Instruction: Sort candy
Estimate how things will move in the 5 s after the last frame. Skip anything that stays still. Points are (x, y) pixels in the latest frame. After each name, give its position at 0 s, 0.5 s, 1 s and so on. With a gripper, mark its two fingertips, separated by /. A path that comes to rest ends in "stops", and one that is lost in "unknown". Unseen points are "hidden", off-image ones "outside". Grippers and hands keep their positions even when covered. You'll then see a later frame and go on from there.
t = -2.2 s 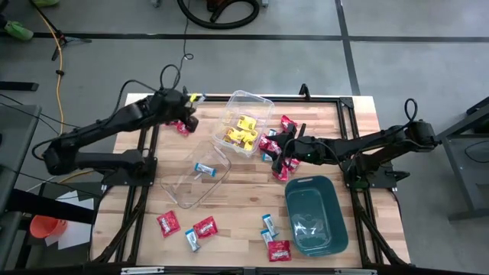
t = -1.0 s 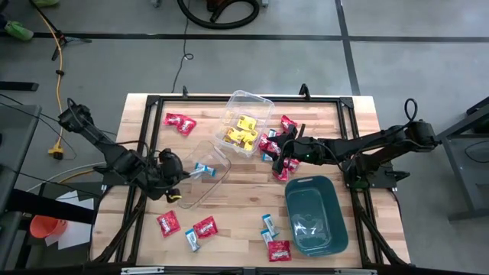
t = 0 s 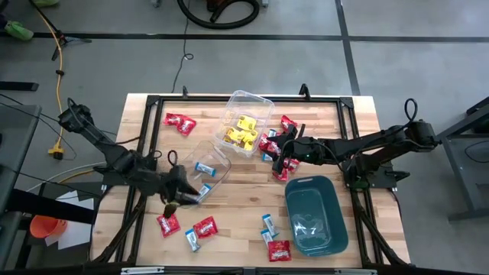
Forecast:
blue and white candy: (193, 240) (193, 240) (193, 240) hidden hidden hidden (197, 231) (197, 178) (198, 166) (199, 165) (200, 179)
robot's left gripper: (200, 196)/(199, 204) (203, 223)/(202, 232) (193, 230)/(190, 240) (195, 231)/(190, 242) (196, 230)/(191, 240) (197, 234)/(196, 237) (195, 231)/(195, 231) (197, 169)/(197, 169) (198, 174)/(198, 178) (209, 178)/(211, 187) (213, 175)/(214, 184)
robot's right gripper: (262, 150)/(266, 139) (261, 149)/(266, 139) (260, 148)/(265, 137) (261, 145)/(265, 134) (261, 145)/(265, 134) (261, 145)/(265, 134) (261, 145)/(265, 134) (261, 146)/(266, 135) (261, 146)/(266, 135) (258, 155)/(261, 144) (259, 194)/(260, 182)

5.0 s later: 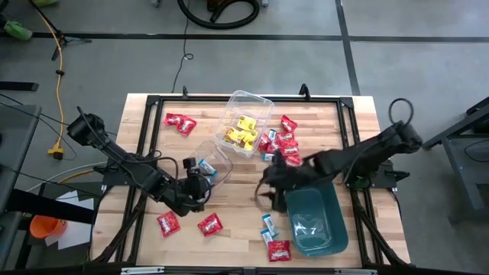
blue and white candy: (270, 225) (270, 225) (270, 225) (273, 225) (276, 225) (278, 225) hidden hidden hidden (274, 214) (274, 214)
robot's right gripper: (259, 194)/(260, 182) (265, 216)/(267, 204) (269, 223)/(273, 212) (268, 222)/(273, 212) (270, 221)/(275, 211) (279, 228)/(279, 216) (277, 226)/(277, 215) (276, 219)/(274, 207) (278, 213)/(279, 202) (268, 213)/(271, 202) (269, 209)/(274, 198)

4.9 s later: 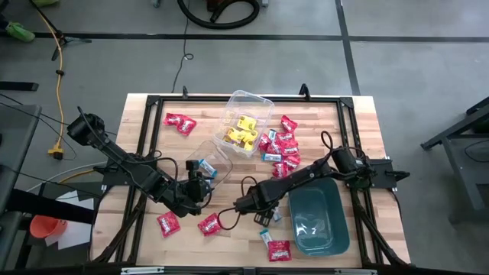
blue and white candy: (274, 214) (274, 214) (276, 214) hidden hidden hidden hidden hidden hidden (212, 176) (212, 176)
robot's left gripper: (214, 179)/(214, 188) (214, 180)/(214, 189) (214, 180)/(214, 189) (210, 181)/(210, 190) (203, 184)/(203, 194) (198, 185)/(199, 195) (198, 185)/(199, 194) (198, 185)/(199, 194) (198, 185)/(199, 194) (199, 182)/(199, 191) (199, 179)/(200, 189)
robot's right gripper: (269, 209)/(273, 199) (270, 211)/(274, 200) (269, 211)/(273, 201) (270, 203)/(270, 202) (240, 189)/(240, 189) (200, 176)/(200, 176) (202, 174)/(202, 170) (211, 173)/(211, 162) (256, 221)/(255, 211) (264, 236)/(269, 228) (261, 240)/(268, 232)

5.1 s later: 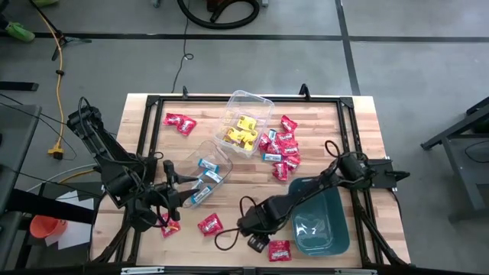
robot's left gripper: (199, 179)/(200, 189) (199, 180)/(200, 189) (198, 180)/(200, 189) (201, 187)/(202, 197) (202, 189)/(204, 198) (202, 189)/(204, 198) (202, 189)/(203, 199) (196, 190)/(197, 200) (190, 189)/(192, 199) stops
robot's right gripper: (263, 239)/(269, 231) (264, 233)/(269, 224) (262, 231)/(269, 223) (262, 240)/(268, 232) (262, 238)/(268, 230) (263, 238)/(268, 230) (252, 224)/(253, 223) (235, 193)/(235, 193) (228, 178)/(228, 178) (248, 168)/(248, 168) (252, 178)/(252, 178)

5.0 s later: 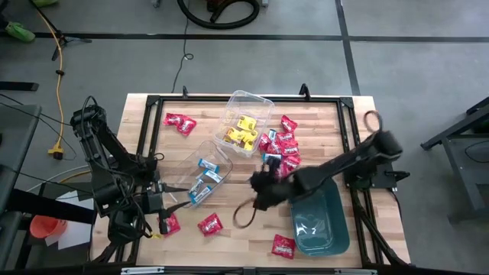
blue and white candy: hidden (225, 173) (220, 171) (214, 170) (210, 169) stops
blue and white candy: (271, 157) hidden hidden hidden hidden (271, 157) hidden hidden hidden (246, 159) (211, 173)
robot's right gripper: (252, 178)/(252, 178) (229, 167)/(229, 167) (207, 166)/(207, 163) (219, 173)/(220, 162) (265, 175)/(268, 164) (265, 165)/(269, 156) (266, 163)/(269, 154) (268, 158)/(270, 151) (268, 155)/(268, 154) (248, 163)/(248, 163) (212, 171)/(212, 171)

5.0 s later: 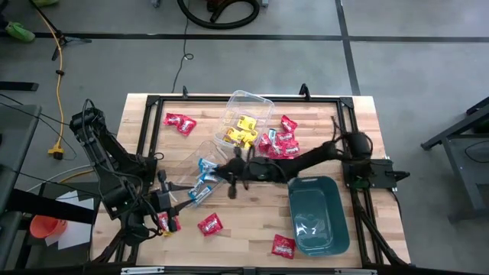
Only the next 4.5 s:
blue and white candy: (211, 173) (196, 180) (184, 178) stops
robot's right gripper: (212, 171)/(212, 171) (201, 176)/(202, 168) (231, 184)/(231, 171) (275, 160)/(281, 150) (273, 134)/(280, 132) (266, 133)/(273, 130) (270, 132)/(278, 130) (277, 131)/(278, 131) (268, 134)/(268, 134) (233, 169)/(233, 169)

